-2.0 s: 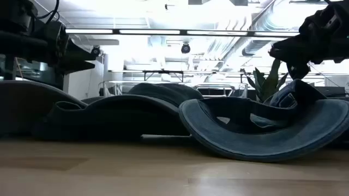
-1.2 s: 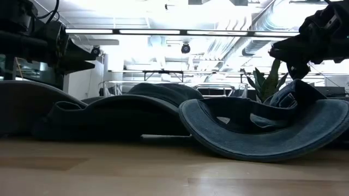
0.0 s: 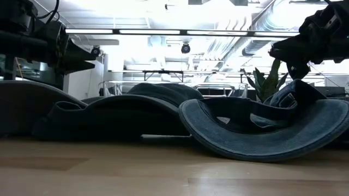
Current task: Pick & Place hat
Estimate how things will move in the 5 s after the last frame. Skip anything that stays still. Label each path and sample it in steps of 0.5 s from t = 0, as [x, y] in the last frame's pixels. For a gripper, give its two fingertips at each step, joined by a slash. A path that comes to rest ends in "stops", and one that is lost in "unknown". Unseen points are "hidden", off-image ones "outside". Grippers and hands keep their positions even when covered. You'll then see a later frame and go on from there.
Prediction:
robot's left gripper: [94, 68]/[95, 61] [94, 68]/[95, 61] [94, 68]/[95, 61] [94, 68]/[95, 60] [95, 62]/[97, 53] [93, 52]/[93, 40] [76, 44]/[71, 25] [57, 23]/[55, 3] [68, 2]/outside [41, 4]/outside outside

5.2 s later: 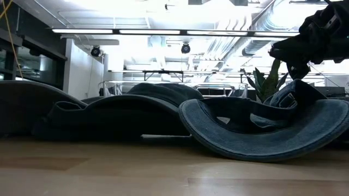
gray baseball cap: [35, 108] [35, 108] [35, 108] [35, 108] [35, 108] [30, 111] [30, 86] [54, 42] [75, 36] [106, 38] [138, 24]
robot's left gripper: outside outside outside outside outside outside outside outside outside [74, 8]/[74, 8] [118, 4]/[118, 4]
robot's right gripper: [274, 47]/[271, 53] [274, 46]/[271, 53] [274, 46]/[271, 53] [274, 46]/[271, 53] [274, 46]/[271, 53] [274, 46]/[271, 53] [274, 46]/[271, 53] [274, 46]/[271, 53] [274, 44]/[271, 53] [275, 25]/[271, 35] [255, 10]/[251, 17]

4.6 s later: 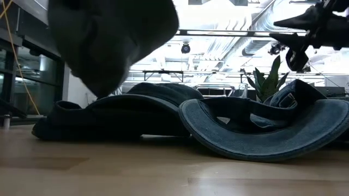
gray baseball cap: [110, 38] [142, 22] [168, 9] [165, 8] [167, 27] [173, 20] [172, 21] [172, 19] [174, 19] [175, 24] [180, 28]
robot's left gripper: [80, 9]/[80, 9] outside outside outside outside outside outside outside outside outside outside/[141, 6]
robot's right gripper: [274, 23]/[270, 32] [251, 12]/[246, 19] [221, 3]/[220, 14] outside/[215, 6] outside/[204, 22] [191, 5]/[194, 28] [192, 12]/[193, 20] [193, 15]/[193, 16] [193, 18]/[193, 19] [194, 20]/[194, 22] [198, 22]/[198, 23]

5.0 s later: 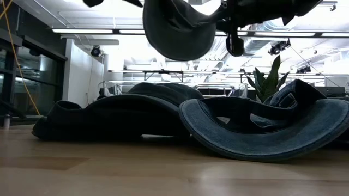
gray baseball cap: [180, 28] [202, 36] [211, 55] [205, 76] [201, 88] [201, 95] [201, 99] [201, 100] stops
robot's left gripper: outside/[141, 6] outside/[128, 10] [111, 22]/[117, 29] [104, 28]/[115, 31] [100, 36]/[111, 34] [105, 33]/[116, 29] stops
robot's right gripper: [198, 22]/[198, 23] [217, 29]/[217, 30] [225, 47]/[225, 48] [214, 69]/[215, 70] [213, 81]/[214, 81] [213, 91]/[214, 91] [214, 93]/[215, 94] [213, 93]/[219, 98] [214, 87]/[221, 94] [223, 67]/[229, 76] [247, 44]/[251, 55]

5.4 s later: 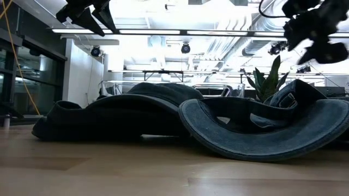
dark gray baseball cap: [337, 121] [337, 121] [337, 121] [337, 121] [337, 121] [337, 122] [337, 121] [336, 119] [333, 94] [306, 66] [280, 38]
robot's left gripper: [105, 35]/[116, 31] [106, 36]/[115, 33] [107, 38]/[115, 36] [99, 39]/[107, 37] [99, 39]/[106, 38] [98, 41]/[105, 39] [99, 40]/[105, 38] [101, 39]/[108, 36] [104, 37]/[112, 34] [121, 25]/[128, 17] [141, 18]/[150, 6]
robot's right gripper: [289, 51]/[299, 63] [347, 58]/outside outside outside outside outside outside outside outside [313, 32]/[313, 32] [284, 13]/[284, 13]

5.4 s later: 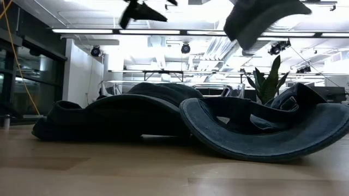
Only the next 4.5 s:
dark gray baseball cap: [259, 15] [240, 6] [226, 1] [224, 1] hidden [223, 2] [232, 3] [236, 6] [233, 11] [231, 14]
robot's left gripper: [171, 20]/[180, 4] [205, 12]/outside [218, 10]/outside [221, 0]/outside outside outside outside outside [226, 6]/[226, 5] [202, 14]/[202, 14]

